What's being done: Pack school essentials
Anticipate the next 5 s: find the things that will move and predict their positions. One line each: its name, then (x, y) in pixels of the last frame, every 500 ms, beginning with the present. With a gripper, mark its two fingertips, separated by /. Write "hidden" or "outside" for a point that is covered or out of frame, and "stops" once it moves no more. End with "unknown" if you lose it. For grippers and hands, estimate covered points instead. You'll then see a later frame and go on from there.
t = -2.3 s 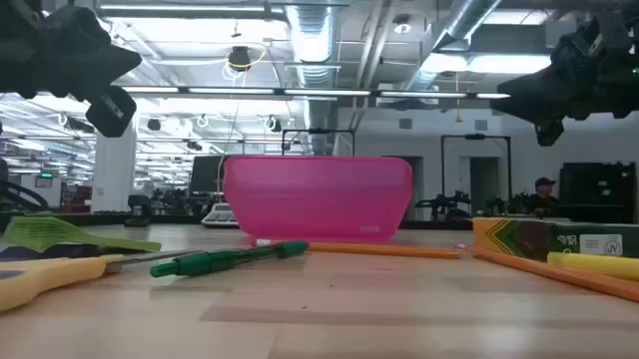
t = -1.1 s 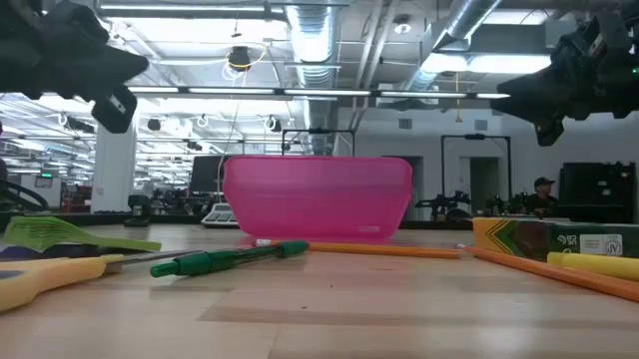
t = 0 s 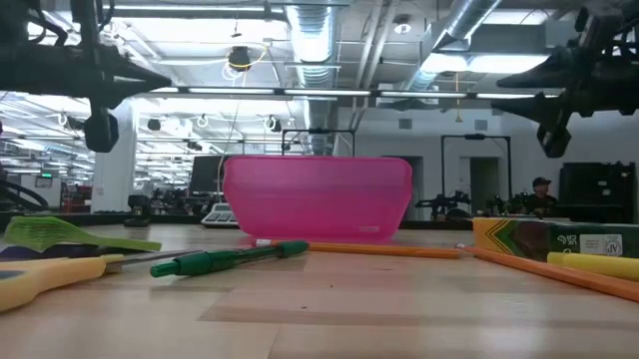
yellow-handled scissors: (58, 273) (58, 273) (58, 273) (58, 273) (58, 273) (58, 273) (58, 273) (58, 273) (63, 266) (75, 247) (88, 228)
green pen: (231, 258) (231, 258) (231, 258) (231, 258) (231, 258) (231, 258) (231, 258) (231, 258) (233, 258) (240, 257) (247, 255)
robot's left gripper: (172, 87)/(172, 87) (167, 45)/(163, 30) outside outside outside outside outside outside outside outside outside
robot's right gripper: (494, 87)/(491, 107) (493, 83)/(490, 104) (505, 6)/(495, 37) outside outside outside (156, 18)/(127, 38) (126, 213)/(106, 203) (167, 304)/(146, 290) (174, 318)/(171, 314) (198, 194)/(198, 194)

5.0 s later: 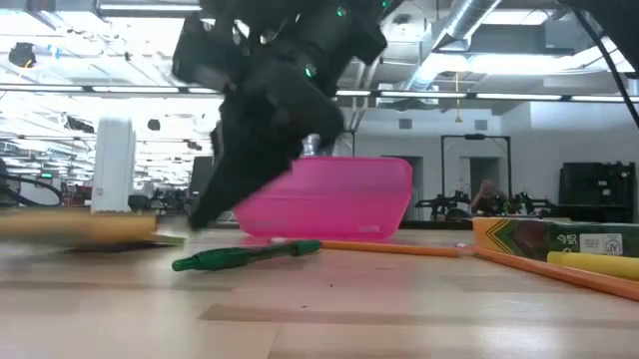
yellow-handled scissors: (88, 228) (193, 73) hidden hidden hidden hidden hidden hidden hidden hidden hidden
pink plastic pencil case: (318, 197) (318, 197) (317, 198) (317, 199) (316, 200) (321, 205) (326, 210) (336, 215) (349, 219) stops
orange pencil: (373, 247) (379, 246) (380, 245) (380, 245) (380, 245) (369, 245) (358, 245) (329, 245) (295, 245) stops
robot's right gripper: (198, 194)/(198, 194) (265, 49)/(265, 52) (340, 97)/(340, 100) (339, 155)/(339, 159) (349, 180)/(349, 183) (344, 193)/(344, 196) (346, 218)/(348, 220) (356, 238)/(358, 239) (373, 230)/(376, 226) (379, 117)/(381, 125) (532, 116)/(534, 129)

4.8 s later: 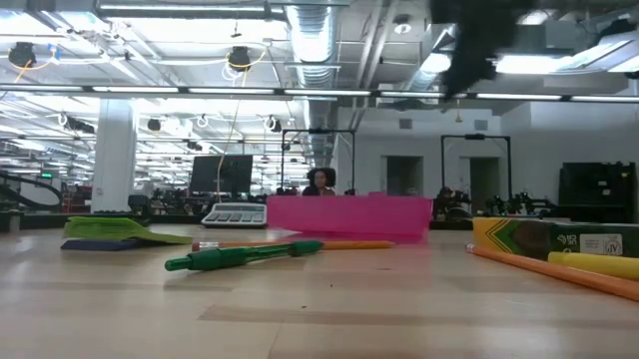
orange pencil: (567, 273) (567, 273) (567, 273) (567, 273) (567, 273) (567, 273) (566, 272) (559, 271) (516, 275) (432, 285) (429, 282)
robot's right gripper: (466, 89)/(469, 104) (583, 138)/(590, 145) (536, 116)/(551, 158) outside (609, 127)/outside (475, 217)/(544, 240) (545, 280)/(622, 297) (604, 309)/(608, 309) (588, 215)/(589, 215) (355, 191)/(397, 211) (285, 200)/(337, 216)

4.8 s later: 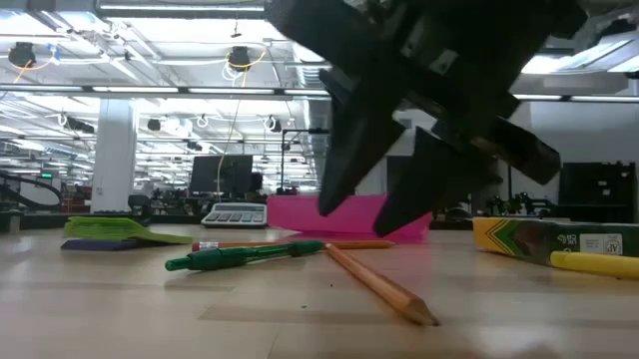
orange pencil: (381, 286) (500, 275) (571, 268) (568, 268) (554, 267) (555, 267) (555, 267) (555, 267) (555, 267) (549, 266) (538, 249)
yellow highlighter: (603, 265) (604, 265) (608, 265) (612, 264) hidden hidden (612, 264) (612, 264) hidden (637, 264) (637, 264)
robot's right gripper: (322, 203)/(375, 217) (299, 264)/(350, 272) (399, 212)/(408, 215) (600, 217)/outside (580, 321)/(616, 319) (592, 309)/(593, 309) (547, 117)/(549, 118) (518, 146)/(541, 161) (522, 250)/(537, 255) (526, 292)/(527, 291) (524, 247)/(525, 247)

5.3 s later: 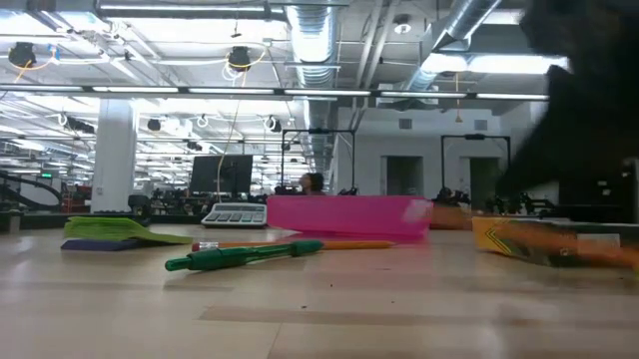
orange pencil: (531, 236) (463, 309) (360, 326) (363, 326) (389, 328) (391, 333) (345, 339) (212, 343) (180, 344) (180, 344) (216, 346)
robot's left gripper: outside outside outside outside outside outside outside outside outside (101, 4)/outside (104, 5)/outside
robot's right gripper: (475, 156)/(475, 156) (401, 85)/(405, 92) (374, 56)/(385, 97) (272, 275)/(326, 259) outside (421, 265)/(421, 265) (384, 83)/(389, 88) outside outside outside outside

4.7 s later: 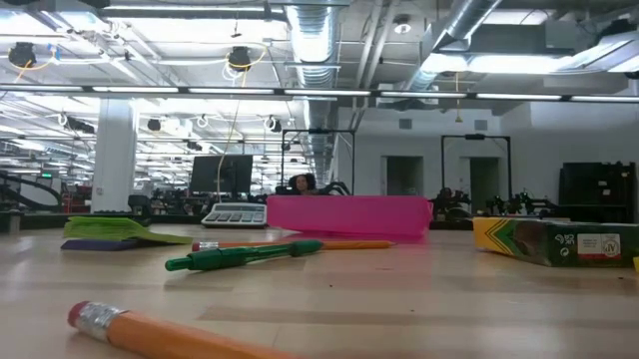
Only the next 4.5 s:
orange pencil: (180, 344) (240, 348) (347, 321) (397, 304) (431, 216) (412, 104) (385, 100) hidden hidden hidden
robot's left gripper: (104, 5)/outside (105, 7)/outside (110, 8)/outside (114, 9)/outside (121, 7)/outside (126, 6)/outside (128, 5)/outside (135, 7)/outside (131, 13)/outside (130, 15)/outside
robot's right gripper: outside outside outside outside (460, 190)/(461, 190) (414, 79)/(415, 79) (399, 85)/(399, 86) (374, 156)/(374, 157) (360, 198)/(360, 198) (362, 201)/(364, 203)

